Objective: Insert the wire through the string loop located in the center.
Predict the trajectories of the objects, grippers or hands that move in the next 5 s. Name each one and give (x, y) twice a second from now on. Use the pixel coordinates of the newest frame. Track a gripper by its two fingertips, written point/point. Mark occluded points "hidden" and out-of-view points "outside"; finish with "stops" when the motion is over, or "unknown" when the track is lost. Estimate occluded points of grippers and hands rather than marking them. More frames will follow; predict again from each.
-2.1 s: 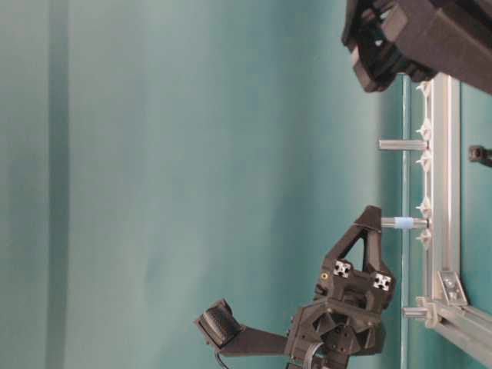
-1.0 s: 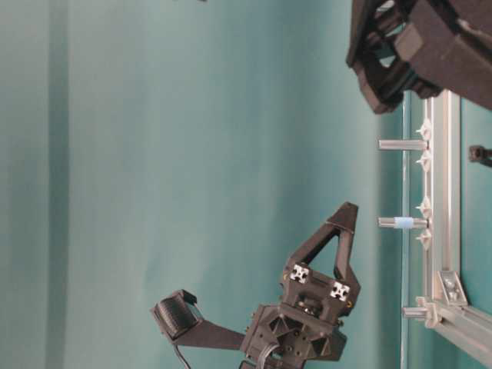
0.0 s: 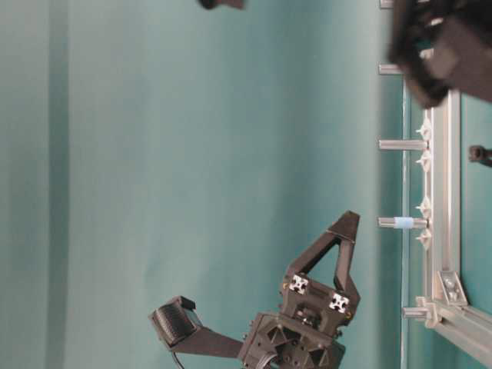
left gripper: (354, 213)/(353, 214) (359, 214)/(358, 215) (363, 215)/(362, 216) (364, 216)/(363, 217) (365, 216)/(363, 217) (365, 217)/(364, 217) stops

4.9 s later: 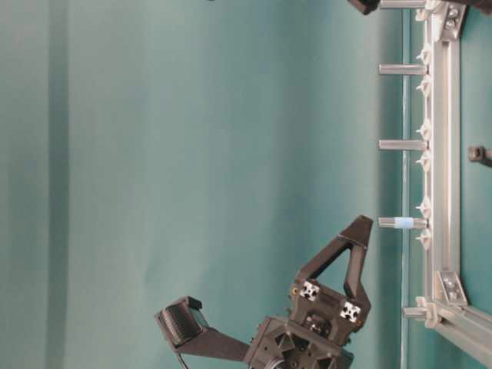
left gripper: (367, 218)/(366, 218) (371, 220)/(370, 220) (372, 221)/(371, 221) (373, 221)/(371, 221) (375, 222)/(374, 222) (378, 231)/(377, 231) (380, 255)/(378, 255) (399, 280)/(397, 280) (444, 300)/(440, 298) (455, 307)/(450, 305) (448, 301)/(444, 298)

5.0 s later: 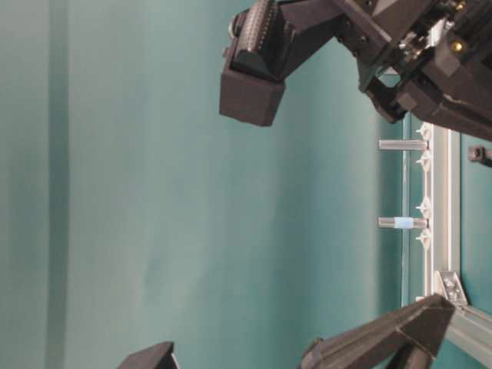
left gripper: (448, 301)/(444, 298) (442, 301)/(417, 275) (467, 297)/(444, 273) (490, 286)/(473, 266) outside outside outside outside outside outside outside

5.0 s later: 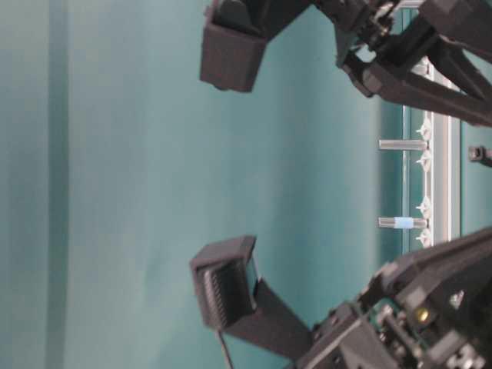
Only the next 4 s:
black zip-tie loop: (480, 155) (481, 156) (481, 157) (483, 159) (486, 161) (488, 164) (489, 161) (485, 159) (482, 158)

